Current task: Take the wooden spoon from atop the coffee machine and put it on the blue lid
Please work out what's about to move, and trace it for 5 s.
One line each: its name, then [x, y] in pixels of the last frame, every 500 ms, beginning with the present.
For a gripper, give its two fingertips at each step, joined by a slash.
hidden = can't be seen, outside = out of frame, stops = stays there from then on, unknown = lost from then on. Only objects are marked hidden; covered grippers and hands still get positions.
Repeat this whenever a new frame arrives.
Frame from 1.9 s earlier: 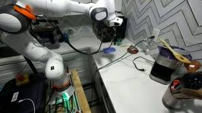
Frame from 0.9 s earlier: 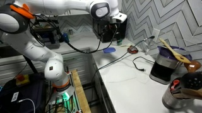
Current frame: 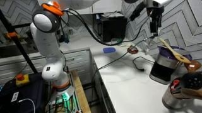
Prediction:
gripper: [156, 37]/[159, 28] [160, 43]/[165, 35] [160, 42]/[165, 34] [160, 42]/[165, 34] [157, 45]/[165, 38] [162, 49]/[174, 44] [165, 52]/[172, 50] [165, 55]/[174, 52] [167, 53]/[177, 50] [164, 52]/[174, 48] [163, 53]/[170, 50]

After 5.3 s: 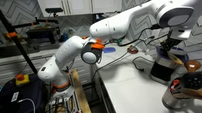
wooden spoon: [172, 55] [171, 46] [171, 37] [167, 30] [151, 29] [140, 34] [129, 38] [119, 40] [118, 40] [114, 41] [114, 44]
gripper: [165, 52]/[168, 51] [168, 49]/[169, 49] [170, 39]/[171, 39] [161, 29]/[162, 29] [147, 30]/[148, 29] [140, 34]/[140, 33] [129, 38]/[129, 38] [121, 40]/[121, 40] [120, 40]/[120, 40] [114, 40]/[114, 40] [115, 45]/[114, 45]

